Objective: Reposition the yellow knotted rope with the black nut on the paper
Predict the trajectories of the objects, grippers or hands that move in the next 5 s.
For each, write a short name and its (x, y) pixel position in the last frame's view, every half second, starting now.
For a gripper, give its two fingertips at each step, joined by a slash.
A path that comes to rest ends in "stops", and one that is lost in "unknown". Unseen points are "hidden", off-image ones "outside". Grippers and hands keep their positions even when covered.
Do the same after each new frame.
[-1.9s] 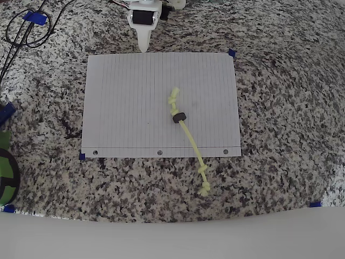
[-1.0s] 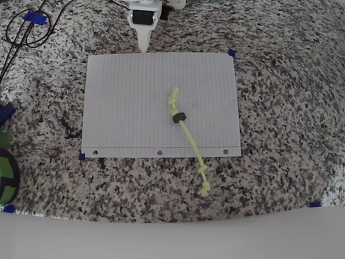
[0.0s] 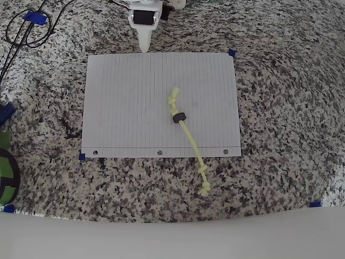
yellow knotted rope: (190, 139) (190, 139) (190, 139) (190, 139) (190, 139) (190, 139) (191, 141) (191, 142) (190, 142) (190, 142) (179, 146)
black nut: (180, 118) (180, 118) (180, 118) (180, 118) (180, 118) (180, 118) (179, 119) (179, 119) (179, 120) (178, 120) (169, 124)
white gripper with green tape: (144, 51)/(144, 52) (146, 54)/(147, 55) (148, 57)/(149, 59) (147, 68)/(150, 69) (153, 87)/(164, 88) (157, 98)/(173, 99) (160, 100)/(177, 101) (164, 101)/(180, 101) (165, 103)/(179, 103) (164, 106)/(177, 105) (159, 109)/(170, 109)

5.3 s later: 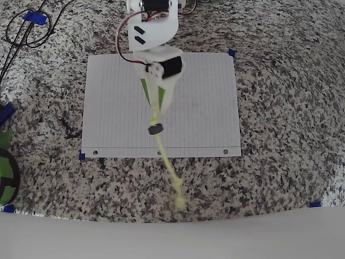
yellow knotted rope: (163, 151) (95, 111) (32, 41) (49, 42) (81, 52) (114, 66) (133, 75) (145, 78) (157, 82) (164, 85) (164, 85)
black nut: (156, 129) (93, 96) (32, 25) (53, 49) (77, 69) (106, 84) (118, 87) (128, 87) (137, 88) stops
white gripper with green tape: (153, 111)/(161, 113) (105, 81)/(106, 85) (39, 21)/(45, 21) (45, 25)/(50, 27) (84, 39)/(87, 42) (124, 52)/(129, 55) (155, 53)/(164, 56) (172, 55)/(181, 58) (182, 59)/(195, 60) (168, 65)/(179, 66) (139, 73)/(140, 75)

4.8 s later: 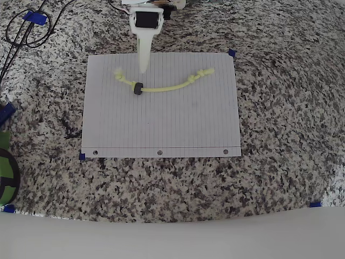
yellow knotted rope: (164, 85) (164, 85) (164, 85) (164, 85) (164, 85) (164, 84) (134, 79) (104, 73) (74, 68) (113, 73) (138, 76)
black nut: (139, 89) (139, 89) (139, 89) (139, 89) (139, 89) (139, 89) (119, 86) (98, 83) (78, 79) (96, 85) (120, 83)
white gripper with green tape: (142, 71)/(142, 73) (135, 76)/(135, 79) (128, 80)/(128, 84) (125, 79)/(124, 83) (121, 79)/(120, 82) (117, 78)/(116, 81) (100, 67)/(103, 71) (83, 55)/(89, 60) (66, 44)/(75, 49) (132, 56)/(143, 55) (172, 60)/(182, 58)

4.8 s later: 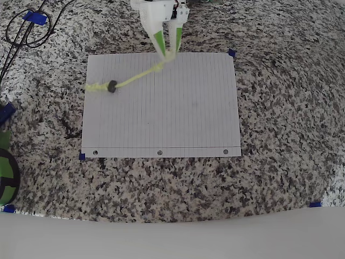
yellow knotted rope: (131, 78) (147, 74) (156, 74) stops
black nut: (112, 86) (128, 80) (133, 77) stops
white gripper with green tape: (165, 59)/(175, 57) (180, 61)/(189, 58) (184, 63)/(200, 59) (182, 65)/(201, 61) (161, 65)/(171, 64) (144, 62)/(146, 64) (145, 56)/(145, 58) (149, 51)/(149, 53) (153, 51)/(153, 53) stops

